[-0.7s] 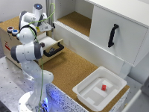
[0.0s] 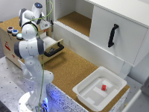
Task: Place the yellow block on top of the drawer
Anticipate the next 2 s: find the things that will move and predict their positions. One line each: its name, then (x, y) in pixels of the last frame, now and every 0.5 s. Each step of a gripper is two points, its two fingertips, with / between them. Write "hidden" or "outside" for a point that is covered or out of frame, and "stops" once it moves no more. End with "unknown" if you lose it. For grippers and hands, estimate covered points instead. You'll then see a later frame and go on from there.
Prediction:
gripper: (35, 24)/(32, 25) (36, 25)/(33, 26) (37, 24)/(35, 25) (38, 21)/(32, 24) (34, 18)/(28, 23)

